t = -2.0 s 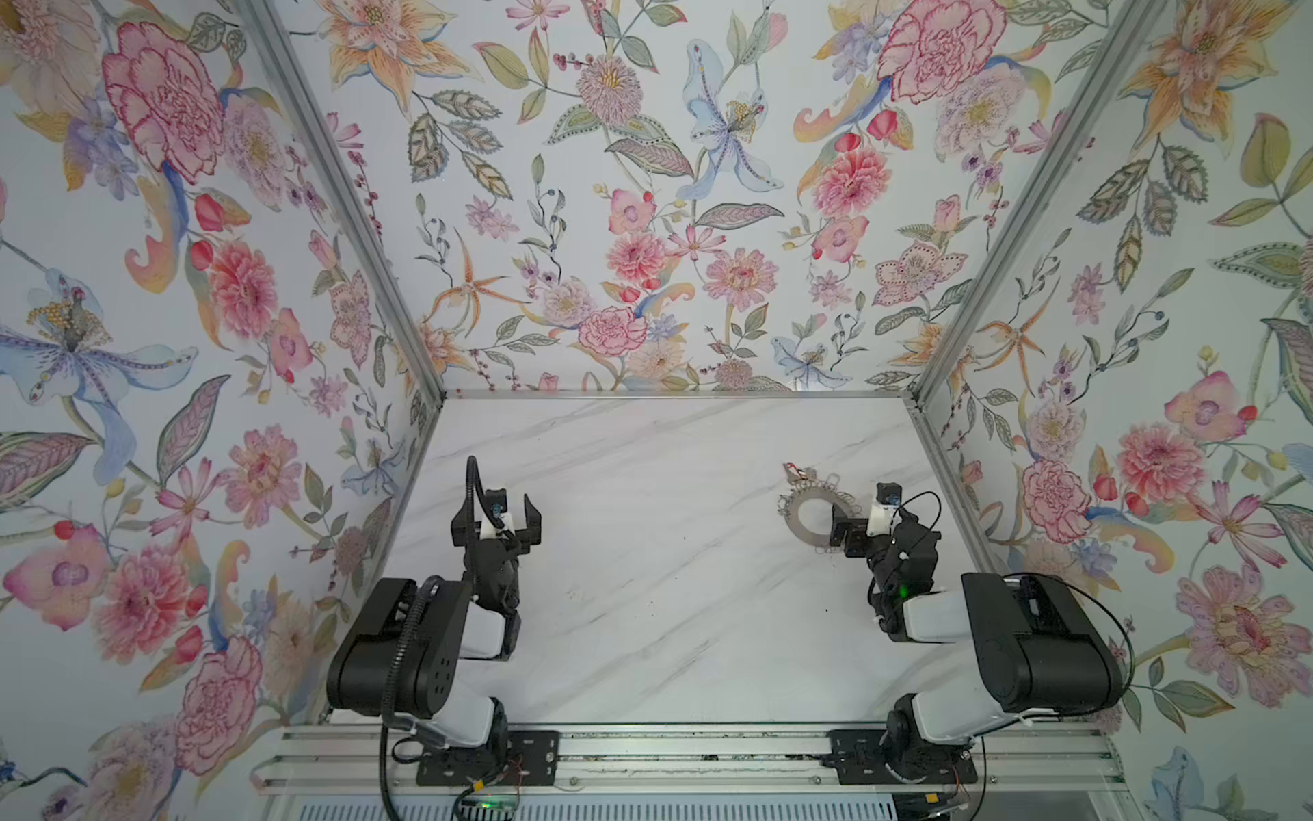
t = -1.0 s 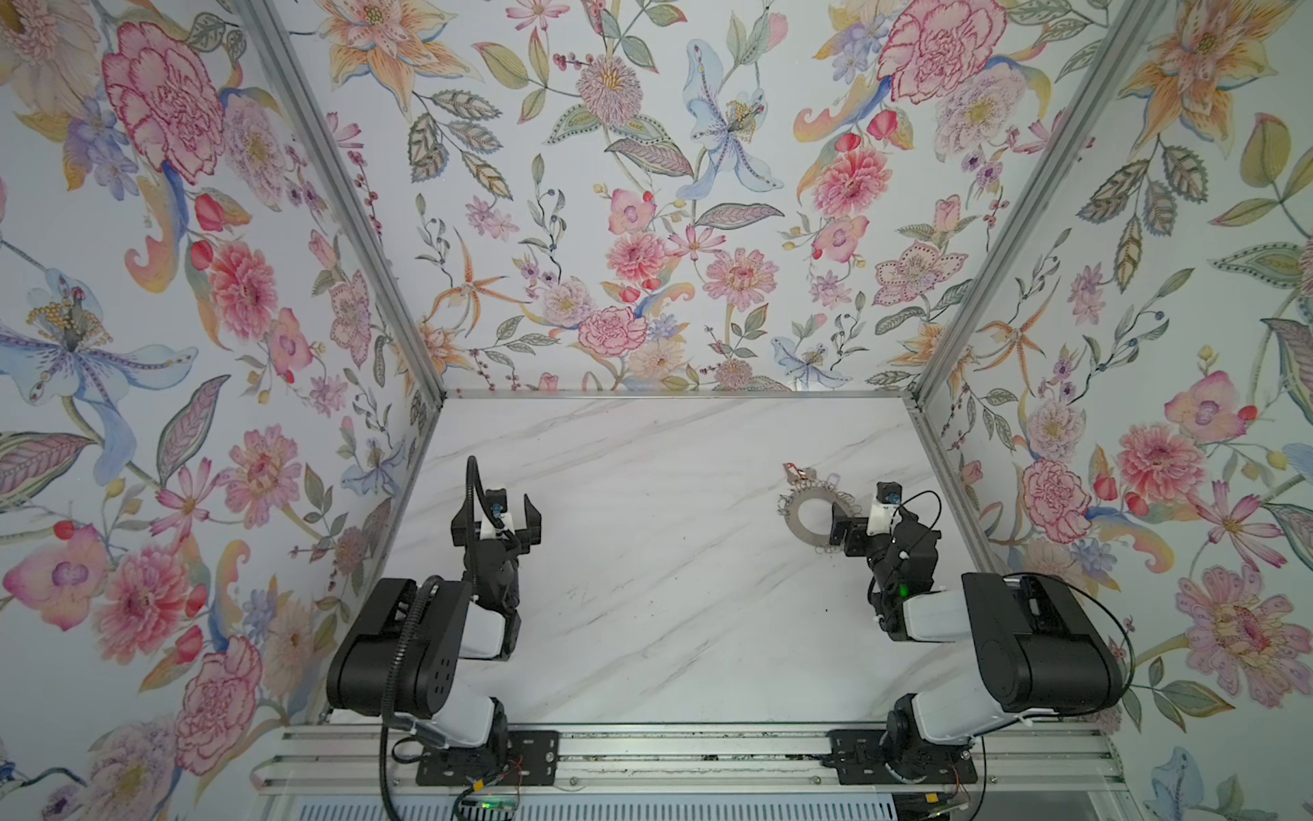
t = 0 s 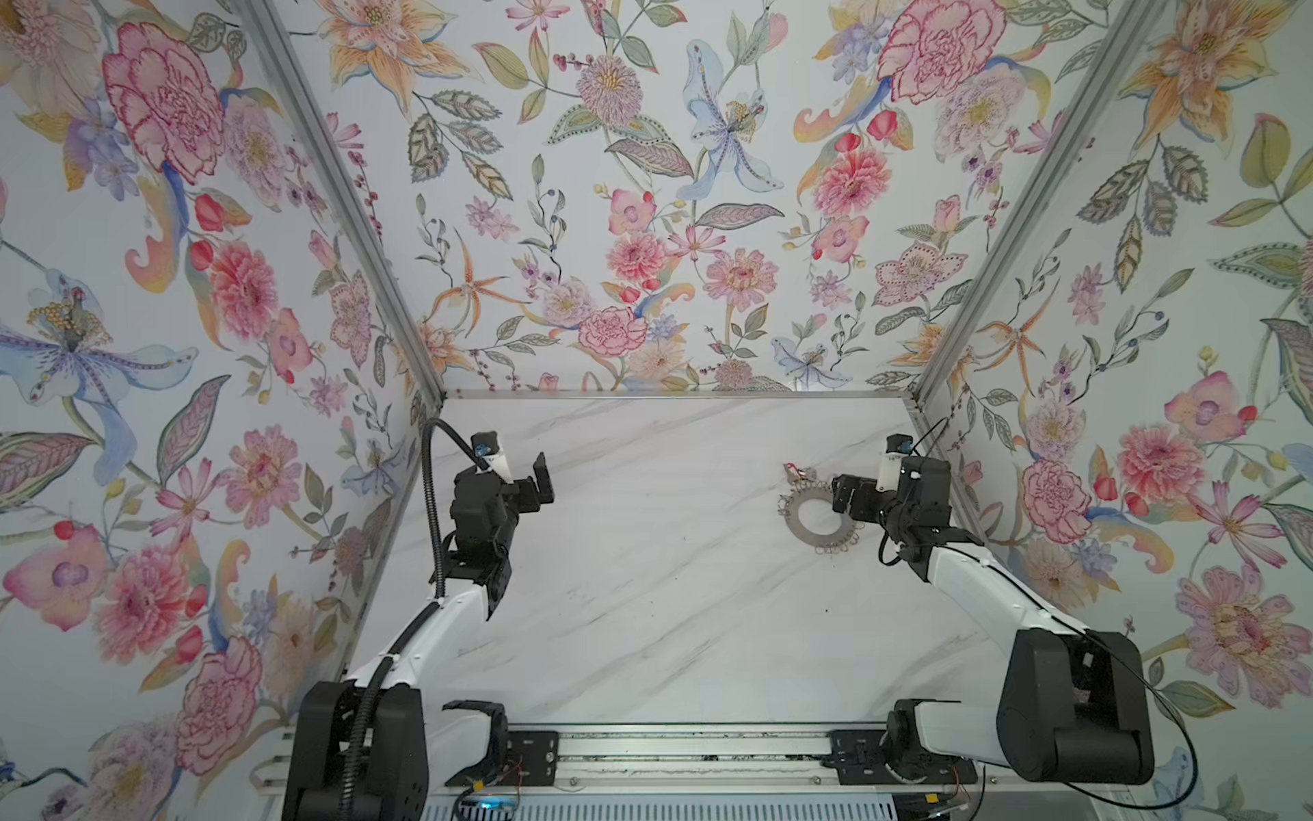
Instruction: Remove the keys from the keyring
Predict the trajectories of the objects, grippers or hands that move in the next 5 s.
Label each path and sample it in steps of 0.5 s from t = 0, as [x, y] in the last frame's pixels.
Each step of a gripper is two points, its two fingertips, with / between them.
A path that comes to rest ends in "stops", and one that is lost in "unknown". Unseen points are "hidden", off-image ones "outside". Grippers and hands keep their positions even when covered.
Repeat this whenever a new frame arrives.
grey metal keyring disc: [819, 515] [819, 515] [819, 515] [815, 515] [782, 527] [726, 552] [698, 564] stops
small red keys: [800, 474] [800, 474] [800, 474] [799, 474] [775, 484] [724, 505] [697, 515] [697, 515] [696, 516] [691, 519] [685, 525]
robot's left gripper: [491, 463]/[542, 453] [570, 480]/[615, 477] [583, 483]/[628, 481] [583, 487]/[627, 484] [581, 490]/[626, 487] [584, 503]/[628, 501] [615, 532]/[657, 533] [635, 562]/[673, 562] [659, 562]/[688, 562] [669, 561]/[693, 559] [676, 549]/[687, 546]
robot's right gripper: [836, 480]/[884, 486] [832, 507]/[876, 521] [835, 517]/[865, 529] [835, 520]/[854, 527] [800, 535]/[816, 539] [750, 554]/[765, 553] [717, 573]/[736, 568] [732, 560]/[753, 561] [722, 557]/[740, 559] stops

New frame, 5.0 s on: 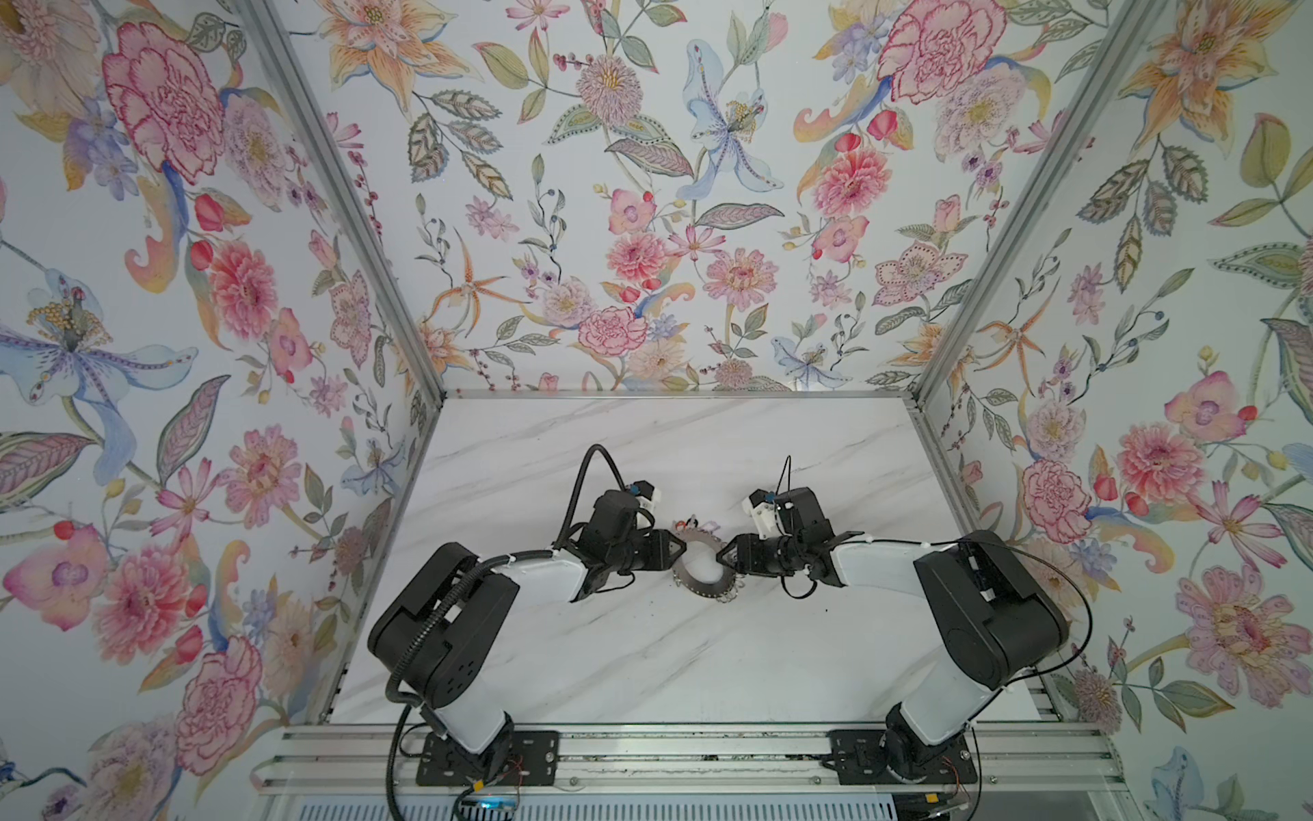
grey metal keyring disc: [706, 562] [706, 562] [704, 546] [695, 490] [688, 466] [686, 462] [683, 458] [703, 447] stops
small red keys: [685, 525] [683, 530] [679, 522] [674, 481] [663, 466] hidden hidden [666, 477] [653, 471] [658, 480] [664, 486]
robot's left gripper: [676, 549]/[687, 546] [680, 546]/[685, 545] [678, 535]/[682, 534] [663, 477]/[666, 475] [650, 471]/[651, 468] [650, 471]/[651, 468] [641, 472]/[642, 464] [611, 459]/[624, 444] [618, 454]/[641, 461] [626, 470]/[646, 489] [630, 507]/[644, 524]
robot's right gripper: [717, 555]/[732, 557] [716, 555]/[732, 557] [732, 535]/[755, 539] [746, 515]/[770, 526] [724, 501]/[735, 518] [684, 482]/[687, 489] [682, 477]/[682, 477] [709, 464]/[709, 464] [715, 464]/[715, 464] stops

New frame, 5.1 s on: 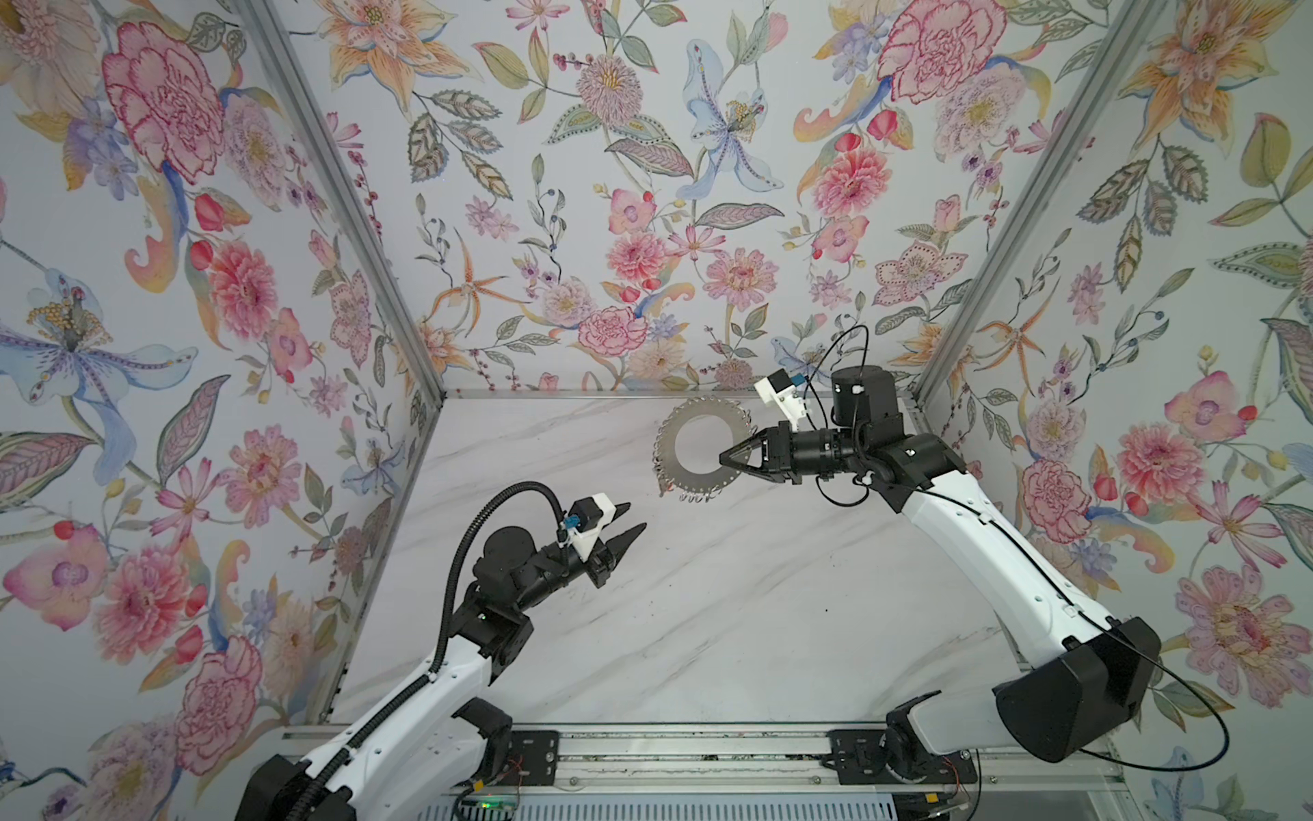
grey metal keyring disc: [704, 445] [712, 443] [708, 456] [709, 465] [711, 471] [709, 472] stops
small red keys: [665, 486] [685, 482] [679, 493] [684, 501] stops
robot's left gripper: [632, 509]/[646, 526] [636, 509]/[649, 524] [667, 528]/[677, 542] [654, 519]/[664, 531] [658, 510]/[668, 522] [681, 535]/[688, 546] [683, 519]/[691, 529] [682, 513]/[691, 522] stops
robot's right gripper: [723, 460]/[723, 460] [730, 460]/[730, 460] [727, 472]/[727, 472] [732, 480]/[732, 480] [733, 487]/[733, 487] [732, 487]/[732, 487] stops

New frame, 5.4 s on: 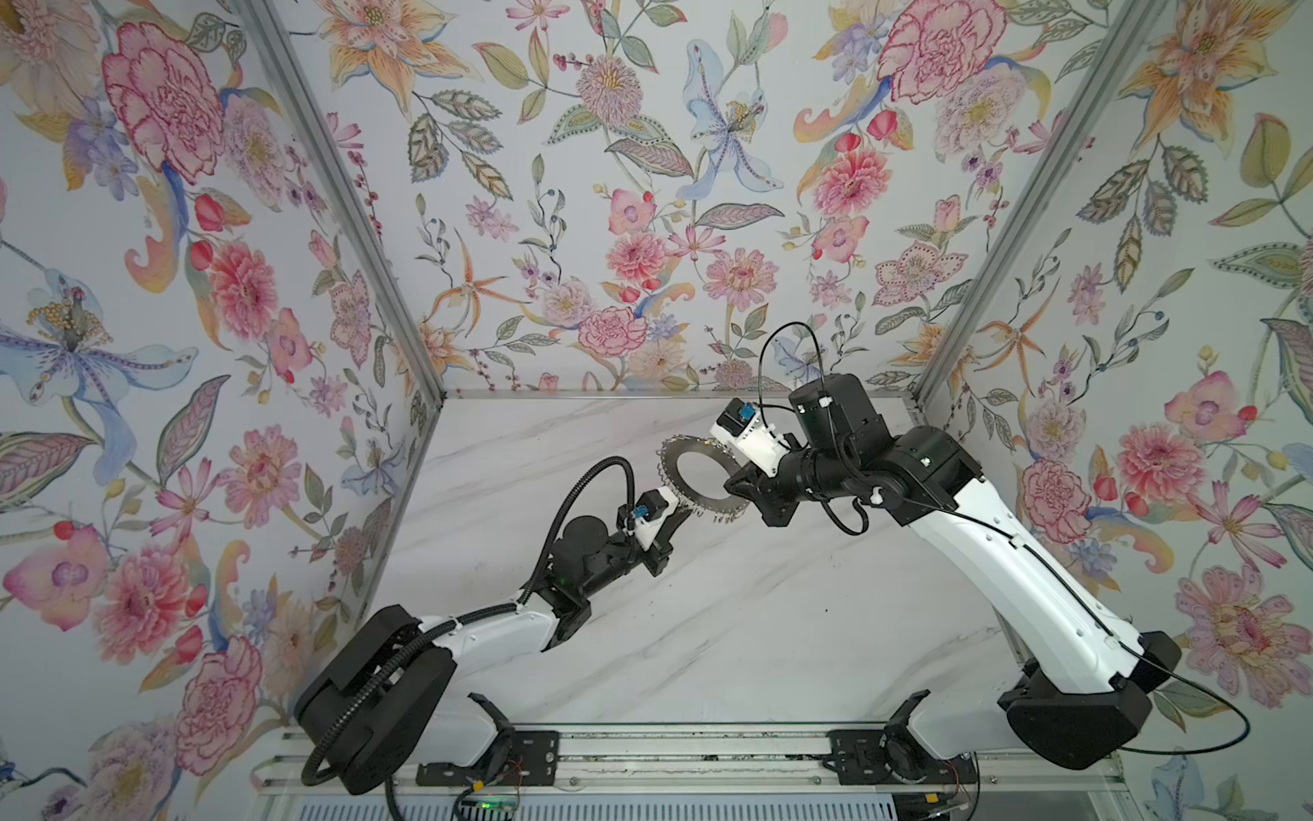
grey metal keyring disc: [702, 474] [713, 480] [703, 499] [688, 507] [644, 505] [645, 508] [646, 511] [651, 515] [664, 521] [665, 520] [661, 511]
robot's left gripper: [689, 511]/[691, 512] [679, 510]/[681, 511] [663, 506]/[665, 508] [652, 494]/[653, 496] [647, 494]/[648, 495] [649, 495]/[651, 497] [655, 496]/[656, 498] [660, 483]/[661, 484] [662, 486]/[663, 488] [661, 487]/[662, 489] [651, 476]/[652, 478]
robot's right gripper: [727, 488]/[727, 488] [734, 494]/[734, 494] [713, 517]/[717, 513] [718, 523]/[733, 514] [734, 523]/[751, 512] [695, 515]/[703, 501] [675, 509]/[679, 500] [670, 501]/[674, 494] [668, 492]/[671, 487] [667, 487]/[667, 487] [673, 478]/[673, 478]

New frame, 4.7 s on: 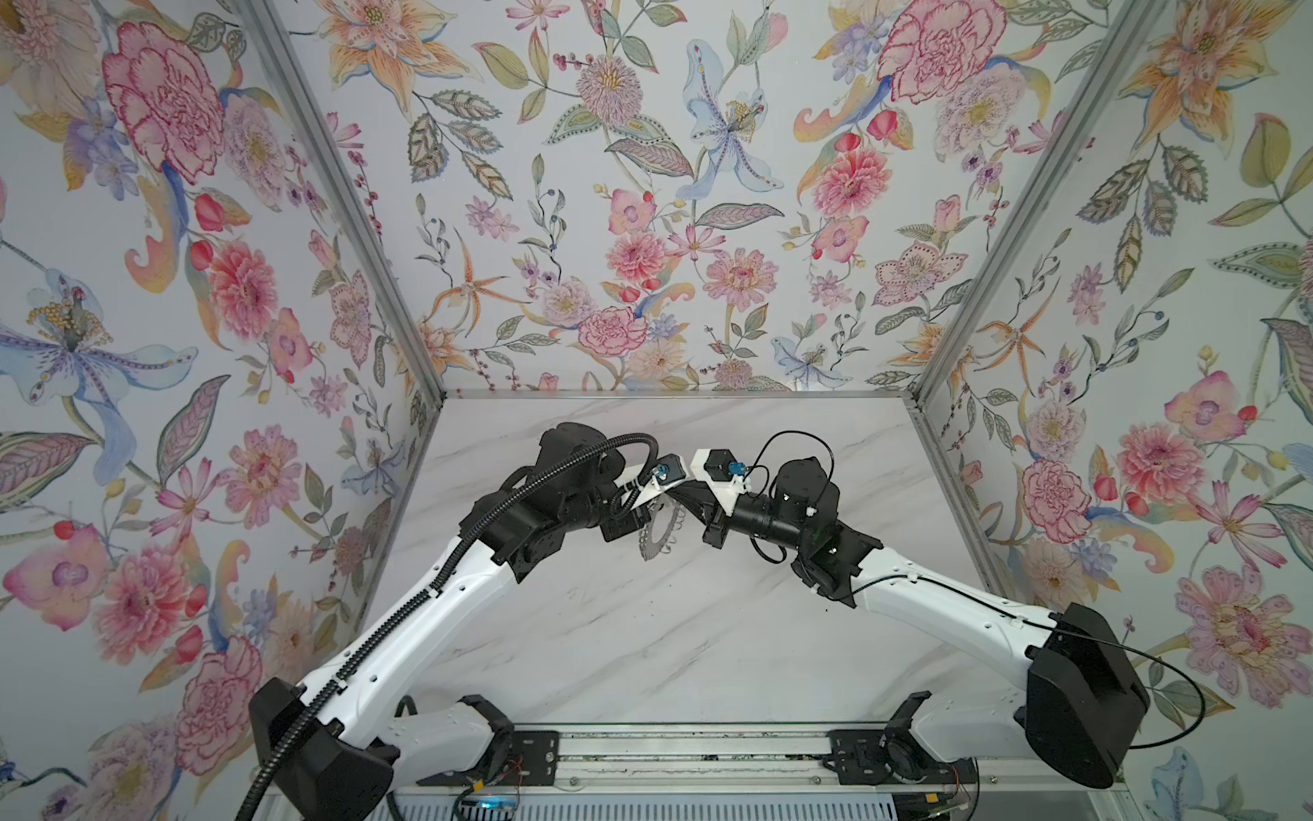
grey metal keyring disc: [663, 517] [663, 509] [658, 507] [651, 512] [643, 522] stops
robot's right gripper: [666, 486]/[666, 486] [674, 475]/[674, 475] [663, 466]/[664, 464] [661, 482]/[669, 467] [664, 490]/[670, 473] [651, 496]/[656, 482] [643, 505]/[649, 489] [656, 514]/[662, 500] [640, 513]/[646, 503] [640, 499]/[644, 491] [640, 493]/[641, 490]

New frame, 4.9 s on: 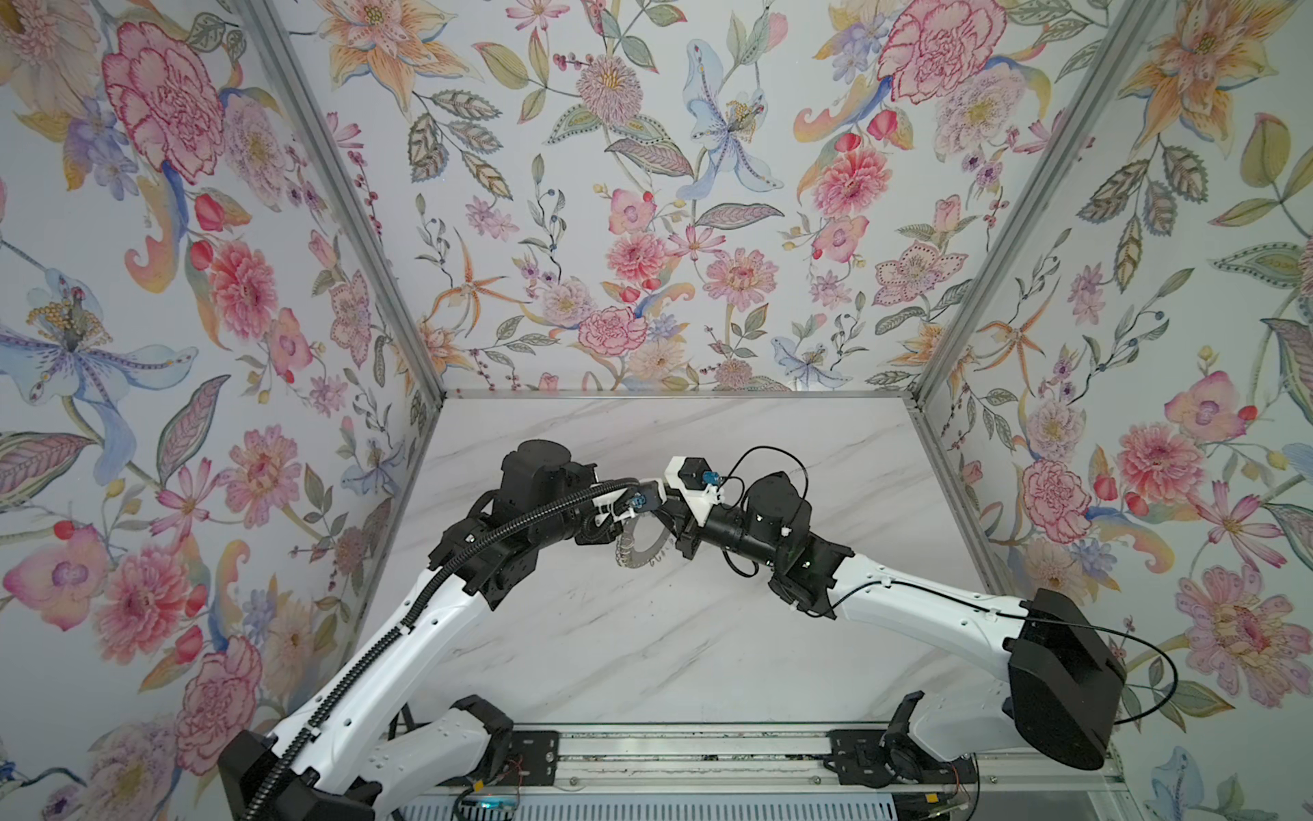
robot's left gripper: [636, 486]/[637, 488] [633, 485]/[634, 487] [635, 472]/[636, 474] [633, 469]/[634, 472] [631, 470]/[632, 472] [633, 474]/[633, 476] [633, 477]/[634, 479] [634, 479]/[635, 481] [634, 479]/[635, 481] [623, 469]/[624, 471] [615, 463]/[616, 465]
robot's right gripper: [639, 495]/[642, 490] [643, 487]/[643, 487] [652, 472]/[652, 472] [637, 469]/[639, 464] [640, 479]/[648, 465] [654, 491]/[660, 478] [663, 486]/[668, 470] [640, 499]/[642, 486] [637, 497]/[637, 495] [637, 482]/[637, 482] [637, 471]/[637, 471]

